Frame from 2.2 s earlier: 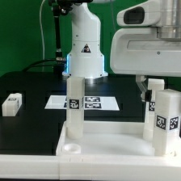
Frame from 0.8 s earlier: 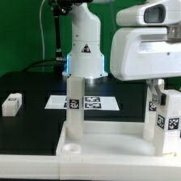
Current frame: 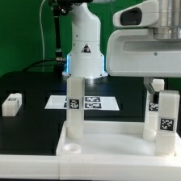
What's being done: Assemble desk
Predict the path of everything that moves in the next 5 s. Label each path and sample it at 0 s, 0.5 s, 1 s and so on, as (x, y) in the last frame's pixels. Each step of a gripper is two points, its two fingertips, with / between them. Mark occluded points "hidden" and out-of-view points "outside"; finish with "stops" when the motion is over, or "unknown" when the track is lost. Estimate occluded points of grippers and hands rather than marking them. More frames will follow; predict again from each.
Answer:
gripper: (159, 102)/(178, 103) (159, 102)/(175, 105) (151, 101)/outside (146, 102)/outside (152, 105)/outside (156, 106)/outside (163, 105)/(175, 103) (161, 104)/(177, 103) (160, 104)/(178, 105) (161, 104)/(178, 107) (154, 102)/outside

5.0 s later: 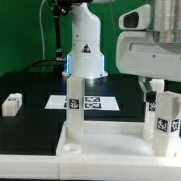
gripper: (154, 102)/outside (155, 103)/outside (154, 106)/outside (158, 107)/outside (163, 106)/(177, 104) (156, 106)/(174, 106) (159, 105)/(178, 107) (163, 104)/(178, 108) (153, 102)/outside (151, 105)/outside (153, 107)/outside

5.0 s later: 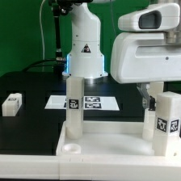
white desk leg: (167, 125) (167, 125) (167, 125) (165, 125) (155, 124) (155, 123) stops
white desk top: (120, 143) (120, 143) (120, 143) (118, 142) (110, 139) stops
gripper: (153, 107)/outside (153, 108)/outside (162, 107)/(177, 105) (157, 106)/(175, 106) (149, 105)/(167, 107) (138, 104)/(172, 109) (118, 70)/(157, 71) (88, 76)/(125, 78) (80, 79)/(117, 80) (20, 85)/(55, 87) (15, 87)/(50, 88)

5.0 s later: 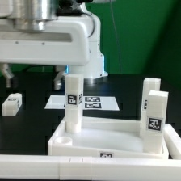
gripper: (15, 87)/(50, 88) outside/(23, 98) outside/(25, 100) outside/(23, 105) outside/(20, 108) outside/(18, 108) outside/(20, 103) outside/(20, 104) outside/(21, 103) outside/(20, 106) (1, 109)/(13, 108)

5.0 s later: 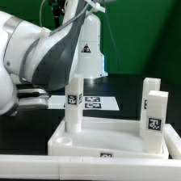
white desk leg: (12, 104) (15, 94) (16, 89) (18, 84) (15, 86) (21, 85) (16, 89) (13, 93) (32, 94) (48, 96) (56, 97)
gripper: (1, 109)/(13, 108) (3, 97)/(15, 95) (3, 95)/(15, 93) (6, 78)/(20, 76) (4, 76)/(18, 75) (5, 71)/(20, 70) (4, 64)/(21, 64) outside/(8, 66) (25, 63)/(42, 65) (31, 63)/(49, 65) (44, 62)/(62, 63)

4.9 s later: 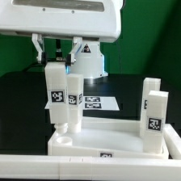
white desk leg: (57, 97) (49, 100) (59, 104) (62, 105) (63, 108) (63, 111) (62, 113) stops
gripper: (47, 63)/(64, 64) (41, 64)/(58, 67) (50, 67)/(67, 69) (54, 70)/(71, 73) (55, 72)/(72, 74) (54, 78)/(71, 80) (55, 77)/(72, 80) (47, 76)/(78, 82) (41, 72)/(79, 78) (43, 66)/(81, 71) (49, 82)/(86, 83)

